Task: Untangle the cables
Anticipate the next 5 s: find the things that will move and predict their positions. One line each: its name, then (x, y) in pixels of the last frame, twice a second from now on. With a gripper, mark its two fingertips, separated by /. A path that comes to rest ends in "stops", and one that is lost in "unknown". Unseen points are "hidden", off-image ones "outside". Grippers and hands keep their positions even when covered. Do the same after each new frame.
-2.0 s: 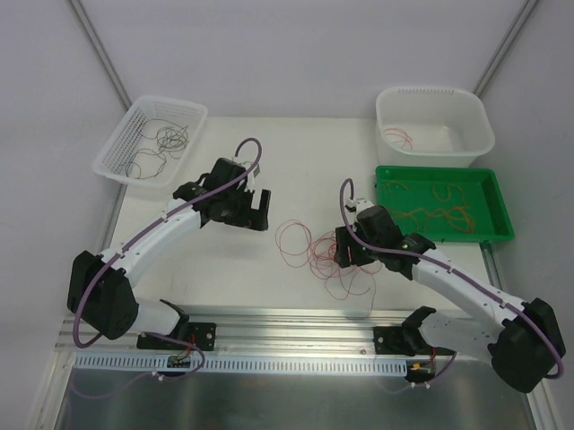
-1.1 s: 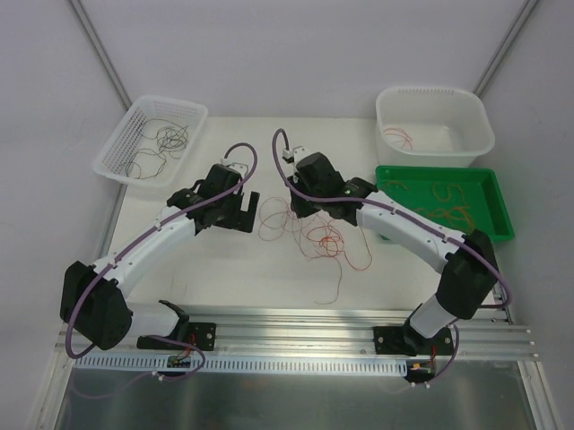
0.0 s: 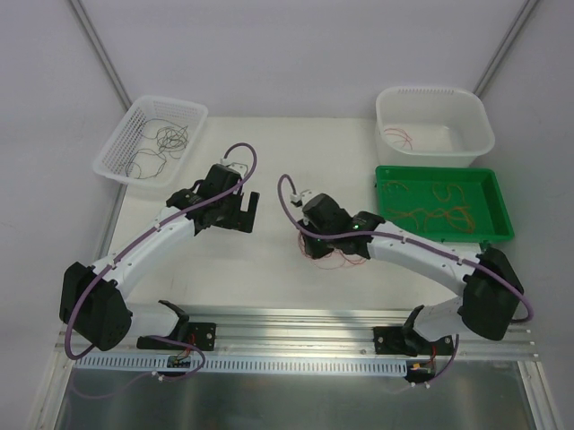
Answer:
pink cable: (318, 245) (309, 252) (307, 254) (308, 247) (311, 215) (310, 201) (308, 202) (310, 197) (329, 181) (313, 191) (298, 203)
pink cable: (325, 249) (316, 255) (314, 256) (314, 255) (314, 249) (314, 248) (314, 248) (306, 251) (301, 250) stops
robot's left gripper: (219, 217)/(251, 225) (217, 217)/(249, 224) (217, 217)/(248, 225) (217, 217)/(248, 225) (215, 213)/(247, 220) (244, 203)/(270, 214) (295, 216)/(317, 230) (291, 237)/(298, 239) (236, 237)/(250, 234) (223, 237)/(238, 233) (228, 247)/(249, 242)
robot's right gripper: (306, 251)/(308, 250) (291, 254)/(307, 243) (305, 272)/(317, 258) (311, 260)/(311, 260) (338, 159)/(338, 159) (316, 141)/(316, 141) (310, 146)/(310, 146) (333, 135)/(333, 135) (398, 110)/(398, 110) (352, 135)/(352, 135) (312, 175)/(312, 175)

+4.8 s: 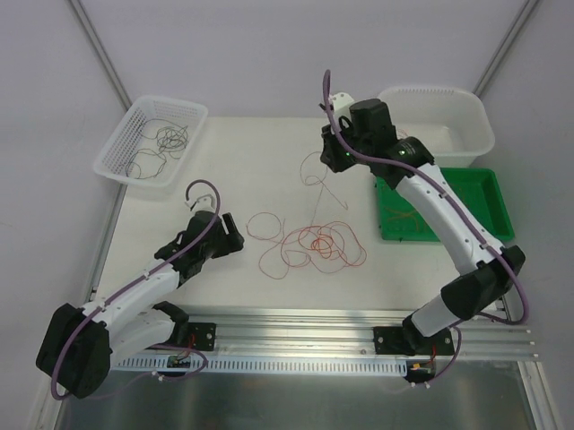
pink cable: (302, 199) (289, 211) (280, 219) (279, 218) (277, 217) (293, 180) (340, 141) (373, 123) (398, 95) (411, 111) (413, 138)
robot's left gripper: (222, 243)/(241, 238) (226, 256)/(247, 250) (214, 259)/(241, 250) (209, 264)/(236, 254) (212, 267)/(239, 257) (230, 261)/(256, 254) (243, 234)/(270, 228) (231, 199)/(259, 194) (226, 207)/(255, 205) stops
robot's right gripper: (322, 158)/(323, 158) (284, 217)/(290, 211) (264, 245)/(275, 227) (263, 242)/(269, 233) (264, 235)/(264, 235) (282, 160)/(282, 160) (348, 114)/(348, 114) (381, 97)/(381, 97) (411, 46)/(411, 46) (443, 51)/(445, 51) (416, 112)/(441, 114)

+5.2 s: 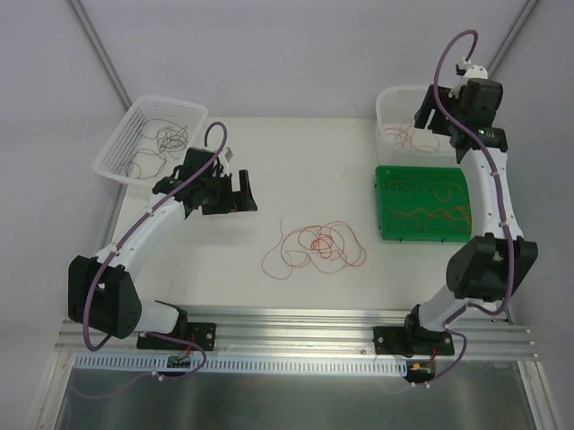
pink cable: (301, 252) (301, 252) (301, 252) (302, 251) (301, 235) (300, 183) (346, 171) (360, 125) (422, 93) (367, 119) (295, 200)
pink cable: (323, 247) (323, 247) (323, 247) (322, 247) (311, 224) (281, 126) (335, 143) (368, 97) (420, 71) (360, 105) (297, 178)
robot's left gripper: (229, 210)/(256, 207) (227, 208)/(255, 205) (204, 202)/(233, 195) (200, 201)/(229, 194) (201, 202)/(230, 194) (202, 202)/(231, 194) (206, 203)/(234, 195) (209, 205)/(237, 197) (215, 207)/(241, 199) stops
robot's right gripper: (416, 117)/(442, 121) (359, 188)/(381, 188) (281, 254)/(302, 243) (287, 263)/(295, 259) (276, 232)/(276, 232) (311, 123)/(311, 123) (343, 114)/(343, 114) (392, 37)/(392, 37) (442, 18)/(442, 18) (367, 42)/(367, 42) (297, 141)/(301, 140)

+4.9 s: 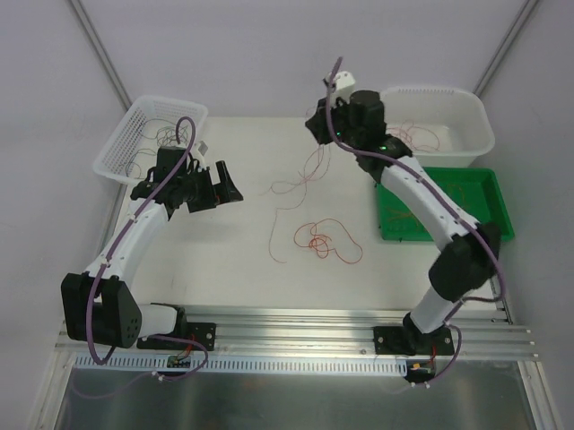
pink cable: (295, 199) (295, 205) (294, 208) (296, 194) (305, 122) (322, 118) (322, 112) (311, 129) (310, 142) (319, 150) (324, 166)
pink cable: (298, 176) (289, 192) (288, 194) (288, 195) (290, 196) (298, 209) stops
robot's left gripper: (216, 204)/(242, 196) (219, 206)/(244, 198) (220, 207)/(245, 199) (220, 207)/(245, 199) (220, 207)/(245, 199) (221, 207)/(246, 199) (269, 206)/(292, 215) (298, 196)/(320, 211) (324, 181)/(336, 189) (328, 190)/(329, 190) (312, 168)/(313, 168)
robot's right gripper: (306, 124)/(306, 124) (290, 177)/(304, 173) (280, 216)/(292, 209) (293, 213)/(293, 213) (331, 89)/(331, 89) (331, 82)/(331, 82) (333, 70)/(333, 70) (316, 98)/(316, 98) (312, 115)/(312, 115) (321, 127)/(321, 127) (348, 163)/(348, 163)

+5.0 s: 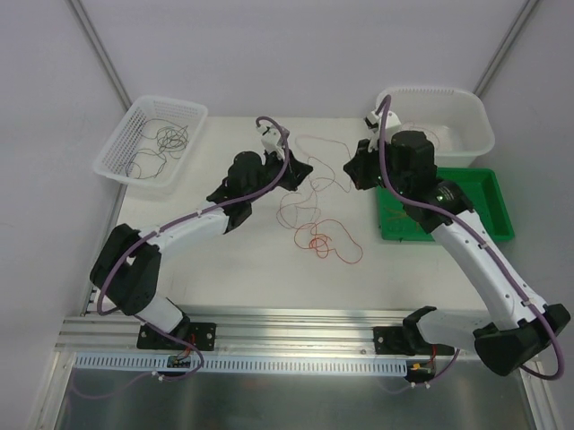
pink cable: (324, 166) (305, 201) (297, 231) (294, 229) (293, 229) (292, 229) (292, 228) (290, 227) (287, 226) stops
robot's left gripper: (312, 167)/(312, 167) (310, 174)/(310, 174) (312, 178)/(312, 178) (310, 178)/(310, 178) (306, 177)/(307, 177) (307, 179)/(307, 179) (306, 177)/(306, 177) (300, 176)/(300, 176) stops
robot's right gripper: (345, 166)/(345, 166) (311, 193)/(319, 189) (299, 198)/(310, 191) (297, 214)/(302, 210) (306, 221)/(322, 206) (293, 227)/(307, 211) (295, 211)/(295, 211) (294, 212)/(301, 204) (283, 219)/(292, 205) (281, 225)/(287, 211) (282, 221)/(284, 217)

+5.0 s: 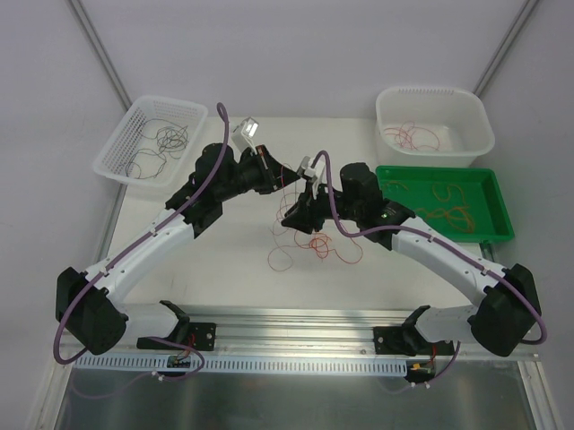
pink cable: (285, 225) (286, 223) (306, 168) (354, 98) (390, 78) (426, 59) (434, 82) (420, 137) stops
robot's left gripper: (298, 174)/(299, 174) (275, 172)/(292, 171) (245, 166)/(269, 172) (230, 187)/(256, 196) (229, 188)/(256, 197) (231, 191)/(257, 198) (232, 193)/(258, 200) (231, 193)/(258, 200) (212, 192)/(242, 194) (203, 190)/(233, 190) (202, 190)/(232, 189)
robot's right gripper: (281, 222)/(285, 215) (294, 208)/(294, 208) (329, 147)/(329, 147) (375, 75)/(375, 75) (398, 28)/(398, 28) (457, 5)/(457, 5) (432, 85)/(441, 86) (389, 115)/(417, 114) (292, 196)/(316, 189) (273, 222)/(295, 213) (281, 219)/(286, 216)

